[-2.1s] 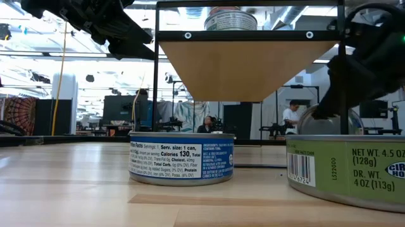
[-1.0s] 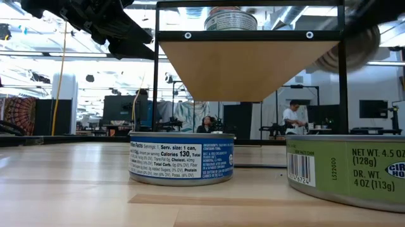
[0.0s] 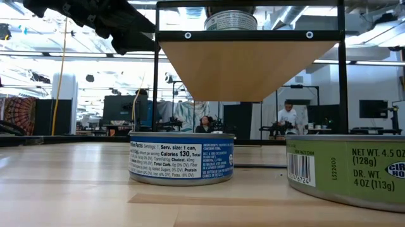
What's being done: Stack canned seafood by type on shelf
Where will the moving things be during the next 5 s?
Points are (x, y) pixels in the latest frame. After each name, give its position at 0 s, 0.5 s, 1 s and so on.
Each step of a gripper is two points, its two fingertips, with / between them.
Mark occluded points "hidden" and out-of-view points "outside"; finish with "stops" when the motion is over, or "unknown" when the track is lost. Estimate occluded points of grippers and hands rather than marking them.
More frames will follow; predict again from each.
green tuna can: (362, 172) (362, 172) (362, 172) (362, 172) (364, 169) (376, 154) (387, 139) (396, 127) hidden hidden (402, 149)
robot's right gripper: outside (232, 1)/outside outside outside outside outside outside outside outside outside outside

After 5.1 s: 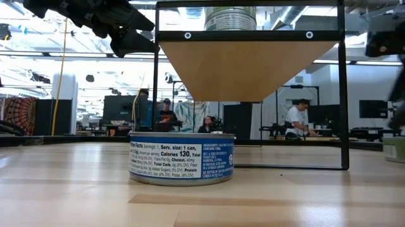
green tuna can: (402, 149) (401, 149) (401, 149) (388, 149) (374, 148) (360, 148) (375, 134) (398, 131) (404, 131) (404, 131) hidden
robot's right gripper: (392, 127)/(392, 101) (377, 108)/(383, 92) outside outside (384, 137)/(403, 127) (363, 129)/(384, 122) (383, 154)/(404, 148) (400, 136)/outside (393, 101)/(381, 90) outside/(400, 99) outside

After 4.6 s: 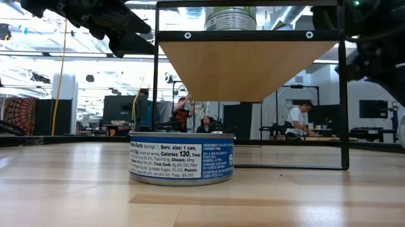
green tuna can: (404, 131) hidden hidden hidden hidden hidden (399, 132) (398, 132) (398, 132) (400, 132) (391, 92)
robot's right gripper: outside outside outside outside outside outside outside (380, 110)/(378, 106) (396, 112)/(378, 112) outside/(400, 124) outside/(404, 99)

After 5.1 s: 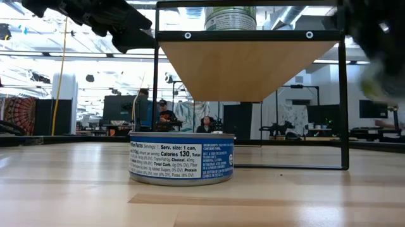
green tuna can: (389, 82) (320, 15) hidden hidden hidden hidden hidden hidden hidden hidden hidden
robot's left gripper: (159, 45)/(151, 28) (162, 26)/(149, 5) (163, 16)/outside (161, 15)/outside (162, 13)/outside (161, 17)/outside (162, 18)/outside (162, 18)/outside (162, 19)/outside (160, 22)/outside outside
robot's right gripper: (404, 81)/(387, 80) outside/(305, 0) outside outside outside (221, 5)/outside (221, 2)/outside (222, 3)/outside (226, 7)/outside outside outside

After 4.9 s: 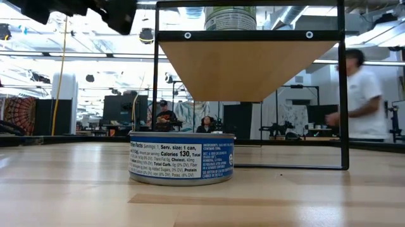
blue tuna can: (182, 158) (182, 158) (182, 158) (185, 159) (222, 160) (230, 161) (264, 138) (328, 124) (386, 127) (394, 128) hidden
robot's left gripper: (140, 3)/outside (132, 32)/(98, 2) (127, 44)/(106, 18) (127, 47)/(111, 20) stops
robot's right gripper: outside outside (221, 86)/(215, 94) (196, 148)/(205, 130) (380, 128)/(314, 114) (264, 68)/(257, 76) (266, 132)/(259, 124) outside outside (403, 29)/(339, 66) outside/(380, 77)

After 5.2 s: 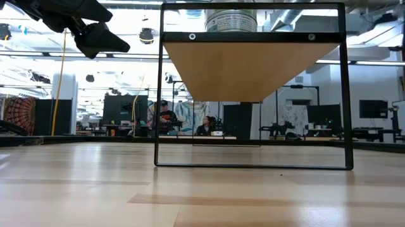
robot's left gripper: (128, 47)/(112, 21) (127, 49)/(110, 24) (128, 50)/(112, 27) (128, 50)/(113, 27) (126, 53)/(111, 33) (130, 53)/(119, 37) (130, 53)/(119, 38) (131, 51)/(119, 36) outside (170, 1)/outside outside
robot's right gripper: outside/(403, 54) outside/(386, 77) outside outside outside outside outside outside/(322, 4) outside outside outside

